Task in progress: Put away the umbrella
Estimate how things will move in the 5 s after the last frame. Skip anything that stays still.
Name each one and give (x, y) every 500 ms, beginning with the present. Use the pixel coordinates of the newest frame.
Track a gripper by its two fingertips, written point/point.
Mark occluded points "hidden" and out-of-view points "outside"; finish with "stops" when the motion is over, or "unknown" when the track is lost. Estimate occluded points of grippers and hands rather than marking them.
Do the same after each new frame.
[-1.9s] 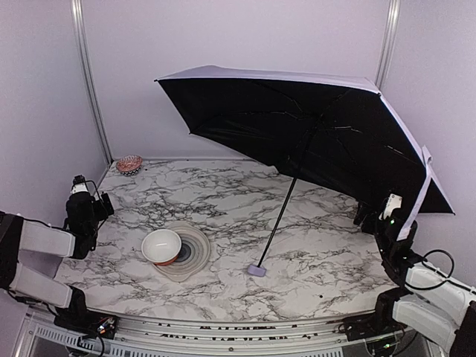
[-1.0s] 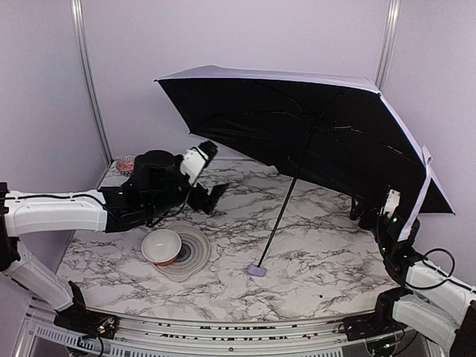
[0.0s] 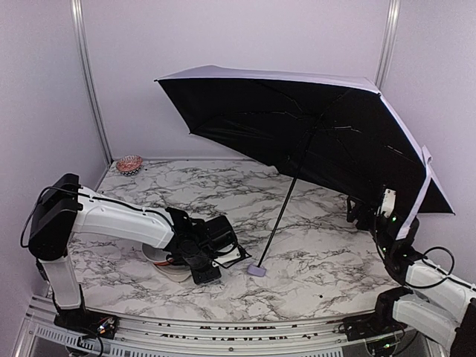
lavender umbrella with black lining: (309, 138) (309, 138) (309, 138) (309, 138) (309, 138) (309, 138) (308, 137) (302, 134) (296, 130) (290, 122) (286, 121)
orange bowl with white interior: (161, 247) (148, 238) (128, 224) (107, 210) (97, 205) (97, 205) (97, 205) hidden hidden hidden hidden
grey ringed plate: (181, 251) (167, 240) (145, 225) (122, 211) (112, 205) (112, 205) (112, 205) hidden hidden hidden hidden
robot's left gripper: (211, 273)/(211, 273) (193, 255)/(193, 255) (165, 233)/(165, 233) (133, 218)/(133, 218) (132, 200)/(149, 210) (166, 164)/(193, 172) (178, 165)/(203, 173) (200, 179)/(221, 193) (252, 197)/(274, 214) (260, 210)/(277, 223) (262, 216)/(271, 223)
robot's right gripper: (349, 197)/(372, 202) (350, 197)/(372, 202) (351, 196)/(373, 201) (355, 192)/(377, 198) (343, 196)/(366, 199) (306, 178)/(327, 179) (293, 158)/(307, 161) (293, 154)/(294, 155) (284, 148)/(286, 149) (287, 131)/(289, 132) (287, 131)/(289, 132)

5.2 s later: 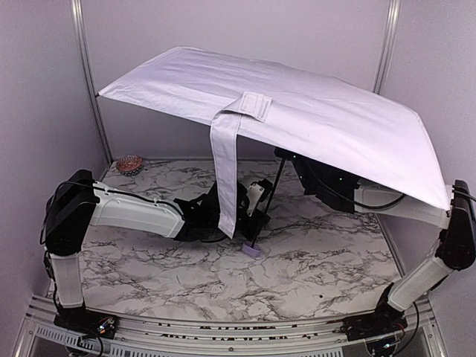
lavender umbrella with black lining: (285, 125) (277, 121) (278, 103) (264, 170) (257, 141) (249, 113) (269, 105) (274, 103) (275, 100) (270, 102) (264, 104)
robot's left gripper: (267, 219)/(268, 219) (265, 222)/(266, 223) (275, 219)/(275, 220) (268, 216)/(271, 223) (266, 195)/(272, 202) (270, 198)/(270, 198) (270, 206)/(271, 206) (269, 206)/(269, 206) (266, 199)/(266, 200) (264, 193)/(265, 193) (262, 195)/(265, 197)
robot's right gripper: (287, 128)/(289, 129) (271, 129)/(295, 125) (265, 157)/(274, 138) (264, 149)/(264, 148) (258, 150)/(259, 150) (259, 147)/(263, 144) (275, 109)/(277, 108) (283, 103)/(281, 107) (287, 97)/(284, 101) (283, 94)/(282, 97) (271, 97)/(271, 97)

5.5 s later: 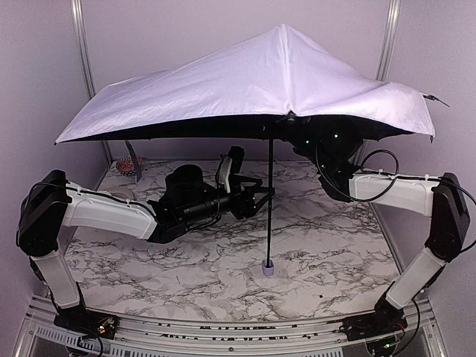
lavender umbrella with black lining: (259, 106) (253, 106) (247, 116) (246, 126) (247, 126) (246, 124) (245, 124) (244, 136) (241, 156) stops
robot's left gripper: (261, 182)/(273, 191) (272, 185)/(275, 188) (271, 191)/(272, 191) (270, 191)/(270, 191) (271, 193)/(272, 193) (272, 193)/(272, 193) (271, 189)/(272, 189) (261, 190)/(262, 191) (258, 198)/(259, 198) (254, 186)/(255, 186) (252, 183)/(253, 183)
robot's right gripper: (262, 103)/(263, 104) (257, 108)/(258, 108) (266, 99)/(267, 101) (266, 99)/(266, 103) (264, 95)/(263, 98) (263, 97)/(262, 99) (260, 100)/(260, 101) (253, 109)/(255, 110) (257, 123)/(260, 122) (246, 149)/(252, 147) (245, 142)/(249, 141)

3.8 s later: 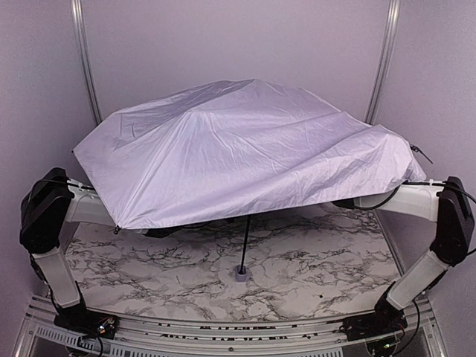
lavender umbrella with black lining: (242, 156) (240, 157) (239, 157) (238, 143) (240, 112) (253, 112) (271, 108) (268, 107) (261, 106) (263, 107) (260, 120)
robot's left gripper: (259, 196)/(260, 197) (258, 196)/(259, 196) (253, 183)/(253, 183) (250, 183)/(251, 183) (250, 182)/(258, 188) (255, 186)/(256, 187) stops
robot's right gripper: (257, 119)/(259, 119) (256, 128)/(260, 128) (245, 148)/(250, 146) (243, 140)/(244, 140) (252, 120)/(252, 120) (252, 113)/(254, 113) (258, 99)/(266, 100) (264, 90)/(275, 92) (260, 91)/(273, 92) (261, 88)/(271, 89) (260, 86)/(264, 87)

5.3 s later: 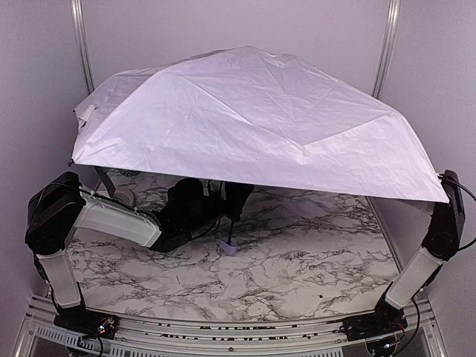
lavender umbrella with black lining: (254, 132) (252, 158) (250, 184) (250, 190) (271, 168) (297, 144) (313, 158) (303, 176) (291, 171) (283, 171) (292, 174)
robot's left gripper: (252, 186)/(253, 186) (249, 196)/(250, 197) (250, 201)/(250, 202) (247, 206)/(247, 207) (247, 199)/(250, 202) (215, 198)/(228, 211) (149, 147)/(166, 149) (228, 123)/(246, 133) (241, 95)/(261, 107) (243, 92)/(265, 106) (198, 94)/(222, 102)
robot's right gripper: (254, 91)/(257, 90) (248, 117)/(251, 116) (245, 130)/(249, 127) (249, 139)/(253, 137) (267, 131)/(271, 130) (304, 117)/(308, 117) (307, 118)/(310, 117) (273, 129)/(276, 127) (261, 127)/(264, 124) (260, 124)/(263, 122) (267, 113)/(270, 111)

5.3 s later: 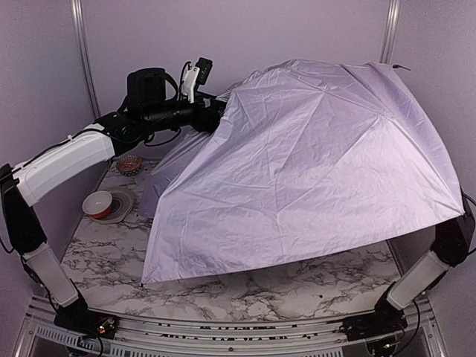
lavender umbrella with black lining: (303, 170) (297, 170) (281, 175) (278, 162) (272, 164) (256, 207) (256, 212) (234, 198) (228, 195) (221, 198) (219, 202)
robot's left gripper: (224, 102)/(240, 111) (239, 100)/(239, 101) (241, 111)/(241, 111) (237, 75)/(237, 75) (242, 87)/(242, 87) (248, 172)/(248, 172) (243, 170)/(243, 170) (209, 162)/(209, 162) (209, 163)/(209, 163) (212, 166)/(212, 166) (236, 185)/(236, 185)
robot's right gripper: (270, 112)/(273, 110) (270, 113)/(273, 110) (259, 124)/(266, 119) (257, 88)/(261, 85) (255, 111)/(258, 109) (252, 192)/(255, 190) (255, 197)/(267, 188) (284, 203)/(295, 188) (322, 189)/(325, 157) (270, 171)/(281, 152) (235, 187)/(237, 169)

